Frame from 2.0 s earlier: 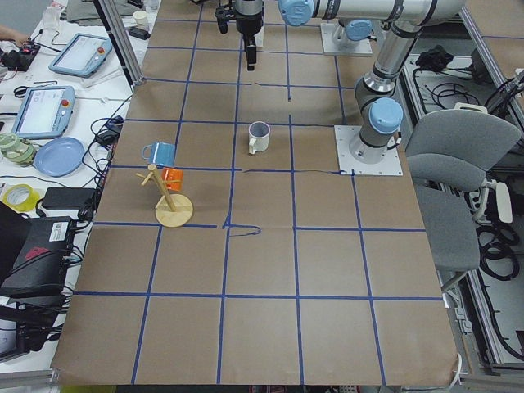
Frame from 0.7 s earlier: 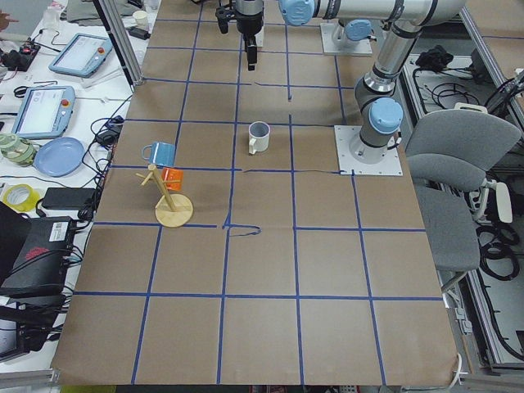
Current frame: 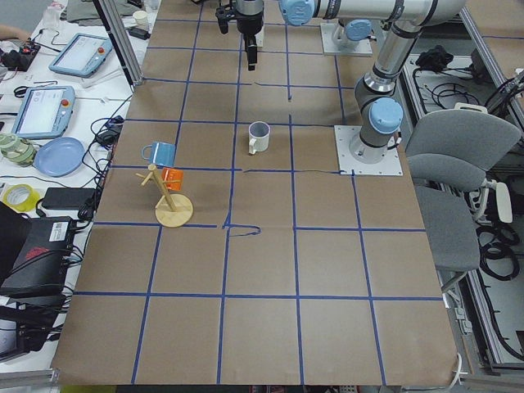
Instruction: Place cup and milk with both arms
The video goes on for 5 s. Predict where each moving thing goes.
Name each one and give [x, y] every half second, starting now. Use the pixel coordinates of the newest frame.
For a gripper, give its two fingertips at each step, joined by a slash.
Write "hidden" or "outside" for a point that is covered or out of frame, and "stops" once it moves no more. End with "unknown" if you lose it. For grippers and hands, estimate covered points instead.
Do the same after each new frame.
white mug: [259, 137] [259, 137] [259, 137] [259, 137] [259, 137] [259, 137] [259, 137] [253, 128] [243, 112] [244, 100] [253, 92]
left gripper: [251, 70]/[251, 65] [251, 70]/[251, 65] [255, 90]/[255, 84] [259, 111]/[259, 105] [264, 133]/[264, 127] [264, 139]/[265, 133] [264, 141]/[265, 135] [258, 131]/[260, 126] [248, 113]/[250, 109] [248, 100]/[250, 97] [255, 92]/[256, 89]

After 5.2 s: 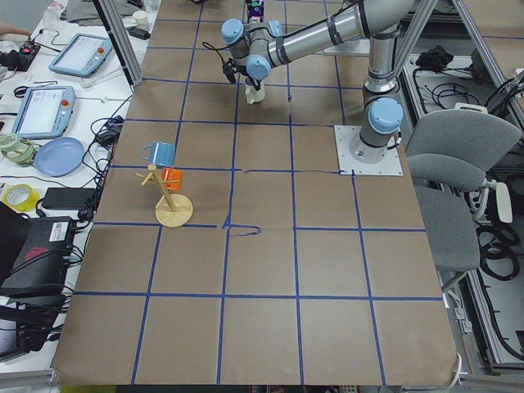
blue and white milk carton: [255, 25] [254, 24] [252, 23] [251, 23] [253, 38] [257, 55] [259, 61] stops
left gripper: [257, 89]/[259, 86] [249, 87]/[251, 83] [241, 85]/[243, 80] [232, 83]/[235, 77] [236, 86]/[238, 80] [241, 88]/[242, 82] [245, 85]/[245, 79] [248, 83]/[248, 77] [250, 80]/[250, 74] stops
right gripper: [250, 7]/[262, 7] [248, 8]/[261, 8] [247, 8]/[259, 8] [246, 8]/[258, 8] [248, 24]/[261, 25] [252, 42]/[265, 44] [254, 40]/[268, 42] [254, 28]/[268, 28] [254, 20]/[268, 20] outside outside

